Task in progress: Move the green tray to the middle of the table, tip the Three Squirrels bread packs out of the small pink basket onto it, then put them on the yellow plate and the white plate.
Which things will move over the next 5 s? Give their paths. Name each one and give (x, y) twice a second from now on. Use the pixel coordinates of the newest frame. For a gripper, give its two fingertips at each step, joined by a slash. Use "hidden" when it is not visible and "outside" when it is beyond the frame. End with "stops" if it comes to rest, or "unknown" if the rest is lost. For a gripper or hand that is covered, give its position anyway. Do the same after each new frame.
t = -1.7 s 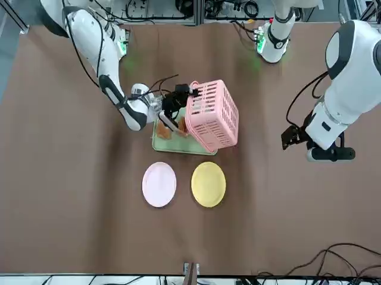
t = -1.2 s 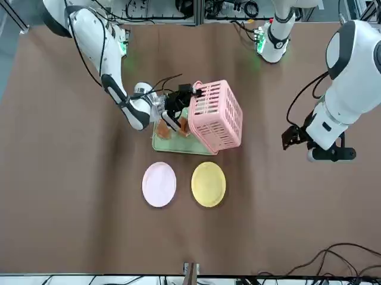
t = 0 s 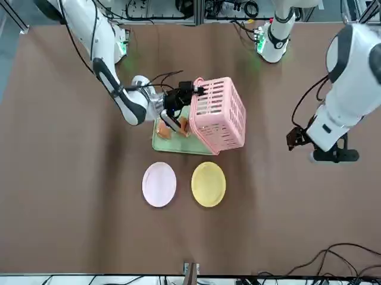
small pink basket: (218, 115) (204, 121) (191, 125) (178, 130) (151, 139) (116, 140) (83, 138) (77, 142) (76, 143) stops
left gripper: (205, 90)/(203, 94) (197, 94)/(194, 97) (187, 97)/(184, 101) (177, 101)/(173, 105) (153, 114)/(149, 117) (125, 123)/(120, 125) (100, 125)/(95, 127) (100, 129)/(96, 131) (102, 132)/(98, 133) (103, 134)/(99, 136) (103, 136)/(97, 137)
right gripper: (289, 150)/(288, 138) (284, 153)/(283, 144) (279, 150)/(278, 142) (275, 143)/(274, 134) (241, 136)/(241, 126) (206, 126)/(203, 117) (194, 129)/(186, 120) (197, 128)/(184, 121) (197, 127)/(187, 121) (198, 127)/(189, 121) (202, 124)/(195, 119)

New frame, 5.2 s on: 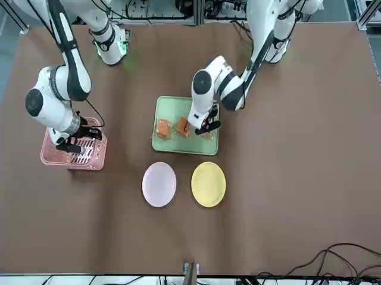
wrapped bread pack: hidden (205, 105) (206, 107) (207, 109) (208, 111) (208, 118) hidden hidden hidden (207, 121) (206, 121)
wrapped bread pack: (207, 129) (207, 128) (206, 128) (206, 129) (206, 130) (206, 137) (205, 141) stops
left gripper: (102, 137)/(95, 138) (99, 140)/(94, 144) (80, 131)/(76, 135) (61, 122)/(58, 126) (42, 112)/(40, 118) stops
right gripper: (205, 123)/(198, 118) (210, 106)/(201, 103) (211, 108)/(202, 105) (212, 110)/(203, 107) (213, 112)/(204, 109) (212, 119)/(202, 116) (211, 126)/(197, 121) (205, 128)/(189, 123) (196, 128)/(182, 123) (190, 127)/(176, 122) (188, 127)/(177, 124)

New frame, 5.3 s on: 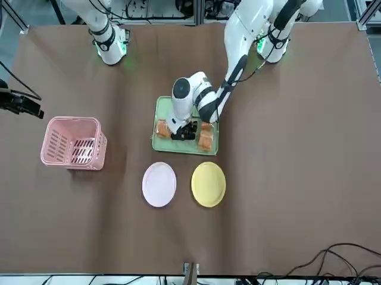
wrapped bread pack: (164, 129) (164, 129) (164, 129) (163, 130) (161, 135) stops
wrapped bread pack: hidden hidden (175, 102) (169, 105) (166, 115) stops
left gripper: (44, 112)/(42, 118) (44, 112)/(42, 118) (43, 112)/(42, 118) (41, 112)/(40, 118) (37, 113)/(35, 120) (37, 115)/(36, 121) (50, 115)/(49, 123) (66, 115)/(66, 125) (90, 117)/(90, 128) (120, 122)/(119, 133) (145, 126)/(142, 137)
right gripper: (188, 129)/(179, 125) (194, 128)/(185, 124) (179, 101)/(170, 98) (174, 104)/(165, 101) (170, 115)/(161, 112) (171, 118)/(157, 115) (187, 126)/(172, 123) (206, 136)/(191, 132) (238, 145)/(227, 140) (279, 155)/(274, 146) (293, 156)/(291, 145)

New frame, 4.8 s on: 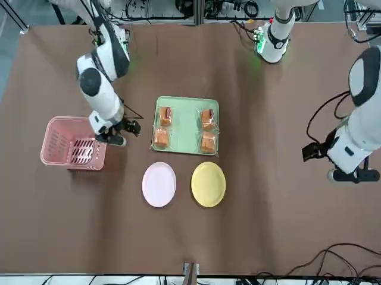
wrapped bread pack: (161, 138) (161, 138) (161, 138) (161, 138) (161, 138) (161, 138) (162, 139) (162, 139) (158, 153) (152, 169) (151, 185)
wrapped bread pack: (208, 142) (208, 142) (208, 142) hidden hidden hidden hidden hidden hidden (218, 165) (214, 174)
left gripper: (138, 125)/(136, 135) (155, 129)/(151, 139) (165, 132)/(157, 143) (168, 134)/(158, 144) (169, 134)/(159, 143) (170, 134)/(159, 142) (169, 135)/(161, 142) (168, 136)/(162, 142) (163, 148)/(157, 154) (158, 163)/(151, 170) (156, 178)/(148, 185)
right gripper: (304, 161)/(302, 150) (275, 148)/(274, 137) (242, 141)/(238, 131) (224, 141)/(217, 132) (219, 144)/(207, 138) (213, 147)/(198, 143) (212, 148)/(200, 143) (211, 148)/(202, 144) (215, 157)/(207, 152) (220, 168)/(213, 163) (218, 178)/(210, 174)

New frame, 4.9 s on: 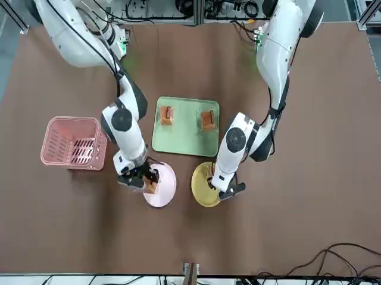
wrapped bread pack: (150, 185) (154, 187) (158, 186) stops
wrapped bread pack: (166, 115) (166, 115) (166, 115) (166, 115) (166, 115) (166, 116) (166, 117) (166, 117) (166, 117) (166, 118) (160, 137)
wrapped bread pack: (208, 120) (208, 120) (208, 120) (208, 120) (208, 120) (208, 121) (208, 121) (208, 122) (211, 129) (215, 139) (215, 157)
wrapped bread pack: (215, 173) (211, 179) (207, 180) stops
left gripper: (155, 178)/(148, 185) (159, 180)/(152, 187) (163, 179)/(155, 186) (166, 178)/(151, 185) (167, 138)/(155, 145) (173, 121)/(159, 127) (176, 110)/(162, 115) (175, 110)/(161, 115) (173, 112)/(162, 116) (171, 114)/(164, 118) (166, 131)/(158, 136)
right gripper: (218, 177)/(211, 173) (215, 182)/(208, 179) (211, 183)/(202, 180) (215, 188)/(201, 185) (222, 157)/(207, 154) (216, 132)/(200, 128) (212, 119)/(197, 114) (213, 123)/(200, 119) (215, 130)/(205, 127) (219, 140)/(210, 137) (219, 159)/(210, 156)

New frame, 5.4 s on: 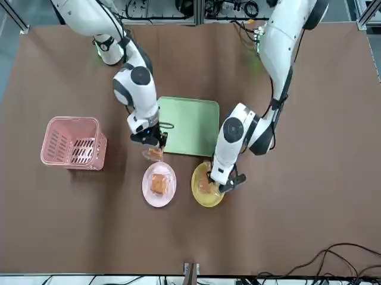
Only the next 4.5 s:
wrapped bread pack: (155, 152) (149, 170) (153, 180) (156, 180) (157, 180) (157, 180) (157, 180) (158, 179) (158, 176) (159, 174)
wrapped bread pack: (214, 171) (211, 178) (207, 177) stops
left gripper: (161, 145)/(154, 150) (157, 163)/(149, 169) (160, 175)/(152, 180) (162, 175)/(154, 181) (164, 176)/(154, 181) (165, 177)/(152, 183) (163, 179)/(149, 185) (165, 177)/(150, 183) (158, 176)/(144, 183) (130, 163)/(117, 170)
right gripper: (219, 175)/(211, 171) (216, 181)/(208, 178) (212, 181)/(204, 177) (210, 180)/(201, 176) (210, 181)/(202, 177) (211, 182)/(200, 178) (213, 183)/(199, 179) stops

